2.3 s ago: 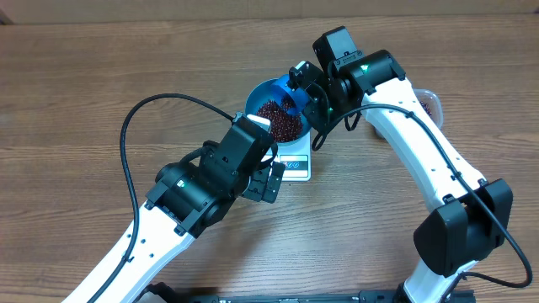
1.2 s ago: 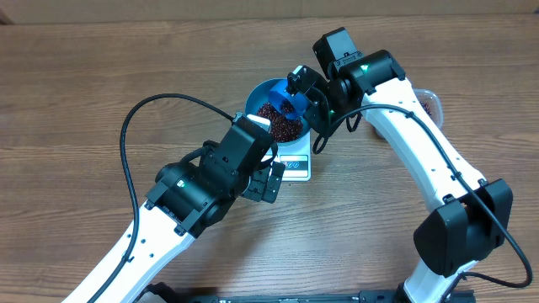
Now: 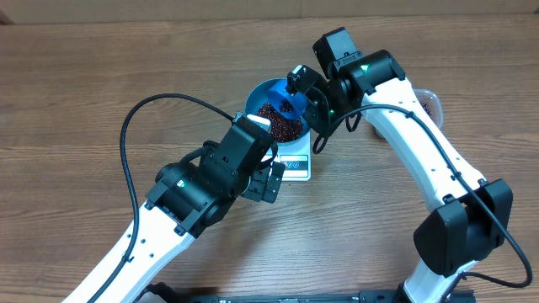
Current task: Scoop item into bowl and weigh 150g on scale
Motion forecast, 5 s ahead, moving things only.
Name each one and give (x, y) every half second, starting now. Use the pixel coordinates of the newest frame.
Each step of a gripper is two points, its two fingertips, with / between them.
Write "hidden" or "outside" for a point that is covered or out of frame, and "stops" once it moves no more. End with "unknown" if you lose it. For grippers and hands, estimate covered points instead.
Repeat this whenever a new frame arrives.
blue plastic scoop: (291, 102) (292, 99) (328, 91) (412, 86) hidden hidden (373, 120) (366, 144) (358, 173) (368, 186) (377, 197)
robot's right gripper: (313, 121)/(313, 121) (306, 123)/(306, 123) (339, 101)/(339, 101) (419, 105)/(419, 105) (424, 117)/(424, 117) (426, 122)/(426, 122) (381, 134)/(381, 134) (352, 194)/(352, 194) (355, 197)/(355, 197) (344, 200)/(369, 216) (354, 202)/(383, 223)

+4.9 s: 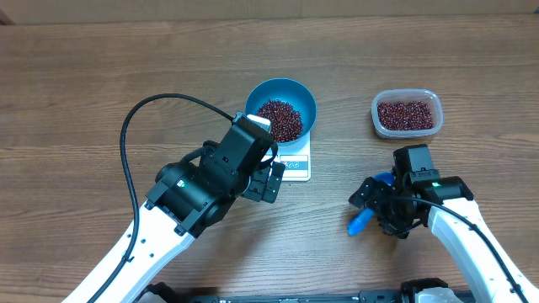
robot's left gripper: (228, 157)/(274, 171) (228, 157)/(274, 171) (228, 157)/(274, 171) (228, 157)/(274, 171) (228, 157)/(274, 171) (228, 157)/(274, 171) (228, 157)/(274, 171) (228, 157)/(274, 171) (228, 157)/(274, 171) (227, 159)/(272, 174) (192, 147)/(240, 152)
robot's right gripper: (352, 202)/(380, 223) (359, 191)/(390, 210) (338, 197)/(379, 200) (336, 204)/(378, 203) (330, 172)/(371, 157) (339, 174)/(380, 156) (357, 176)/(402, 161) (357, 179)/(400, 167) stops

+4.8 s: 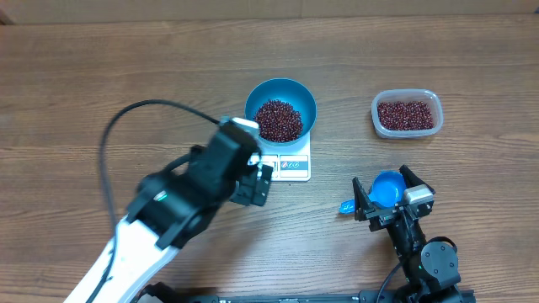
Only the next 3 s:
robot's left gripper: (217, 160)/(264, 173) (171, 181)/(213, 179) (163, 189)/(199, 184) (150, 180)/(188, 175) stops

